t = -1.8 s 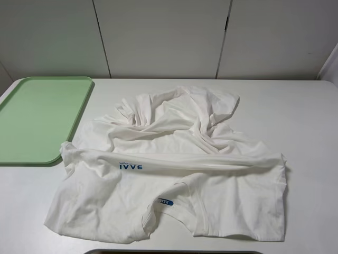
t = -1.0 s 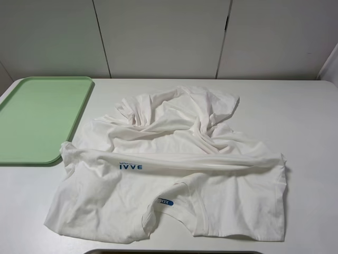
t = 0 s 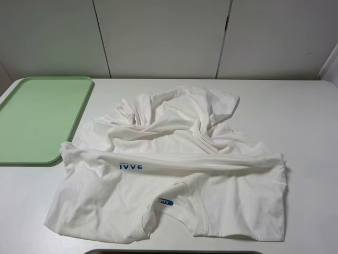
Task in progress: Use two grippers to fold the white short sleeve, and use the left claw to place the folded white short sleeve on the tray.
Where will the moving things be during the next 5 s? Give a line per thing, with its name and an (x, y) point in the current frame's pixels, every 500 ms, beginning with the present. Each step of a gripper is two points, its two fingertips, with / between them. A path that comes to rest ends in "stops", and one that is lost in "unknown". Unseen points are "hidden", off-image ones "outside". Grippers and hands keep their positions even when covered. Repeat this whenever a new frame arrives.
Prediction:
left gripper: outside outside outside (42, 134)/(42, 132) (67, 144)/(67, 142) (67, 152)/(67, 149) (66, 151)/(66, 148) (67, 149)/(67, 146) (68, 148)/(68, 146) (68, 148)/(68, 146) (77, 157)/(71, 146)
right gripper: outside outside outside (284, 121)/(283, 117) (272, 147)/(273, 143) (266, 167)/(275, 156) (265, 175)/(274, 160) (265, 182)/(272, 163) (266, 171)/(268, 165) (270, 168)/(270, 164) (271, 168)/(272, 165)

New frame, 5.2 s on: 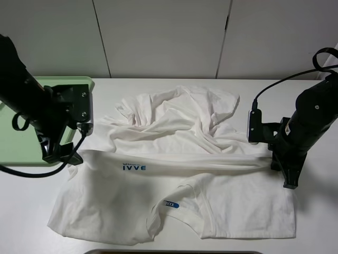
white short-sleeve shirt: (174, 170) (174, 170) (174, 170) (176, 163) (184, 115) (188, 53) (201, 114) (199, 145) (198, 145) (201, 155) (203, 165)
left gripper: (82, 162)/(73, 146) (87, 167)/(82, 154) (89, 161)/(86, 154) (90, 144)/(89, 141) (79, 80)/(78, 76) outside (62, 18)/(61, 14) (83, 72)/(82, 68) (86, 73)/(86, 70) (90, 96)/(90, 93) (86, 115)/(86, 112)
right gripper: (271, 168)/(272, 165) (271, 168)/(272, 165) (271, 168)/(271, 164) (268, 149)/(269, 146) (288, 83)/(289, 80) outside outside (286, 67)/(287, 63) (289, 62)/(290, 59) (292, 79)/(293, 76) (305, 102)/(306, 98)

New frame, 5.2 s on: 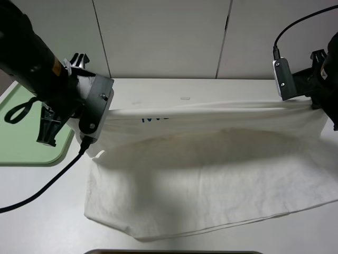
white short-sleeve shirt: (203, 167) (203, 173) (203, 180) (202, 182) (200, 184) (198, 187) stops
left gripper: (83, 117)/(83, 114) (76, 138)/(76, 135) (74, 165)/(74, 162) (75, 187)/(75, 184) (80, 213)/(92, 195) (77, 232)/(104, 193) (54, 173)/(80, 145) (40, 132)/(54, 116) (54, 134)/(45, 124) outside outside
right gripper: (312, 107)/(312, 104) (313, 117)/(313, 113) (311, 136)/(311, 132) (316, 158)/(316, 155) (319, 179)/(309, 166) (321, 191)/(300, 162) (323, 161)/(306, 131) (322, 122)/(321, 92) (323, 115)/(332, 88) (310, 108)/(316, 92) (297, 101)/(301, 97)

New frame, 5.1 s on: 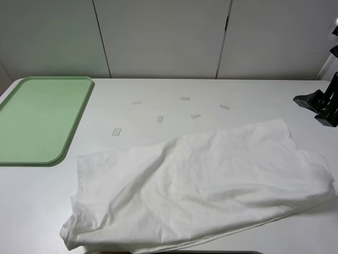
right gripper: (294, 99)/(297, 98) (275, 101)/(277, 98) (261, 99)/(261, 95) (257, 102)/(257, 98) (251, 109)/(251, 104) (245, 126)/(245, 121) (247, 126)/(262, 122) (249, 127)/(279, 124) (259, 144)/(289, 143) (263, 157)/(293, 158) (267, 161)/(296, 159)

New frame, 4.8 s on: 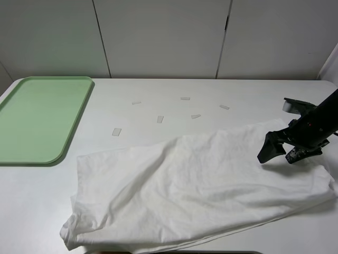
white short-sleeve shirt: (198, 187) (198, 187) (198, 187) (198, 187) (198, 187) (207, 185) (228, 180) (242, 177) (225, 179) (217, 180) (214, 183)
right gripper: (260, 161)/(289, 162) (276, 160)/(308, 156) (292, 166)/(329, 165) (282, 165)/(321, 163) (281, 165)/(306, 162) (295, 163)/(300, 161) (313, 155)/(318, 153) (320, 149)/(325, 148) (283, 152)/(287, 150) (262, 163)/(267, 161) (220, 165)/(247, 160)

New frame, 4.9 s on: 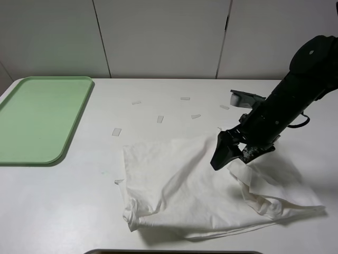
right gripper: (214, 168)/(245, 162) (251, 148)/(259, 145) outside outside outside outside outside outside outside outside outside

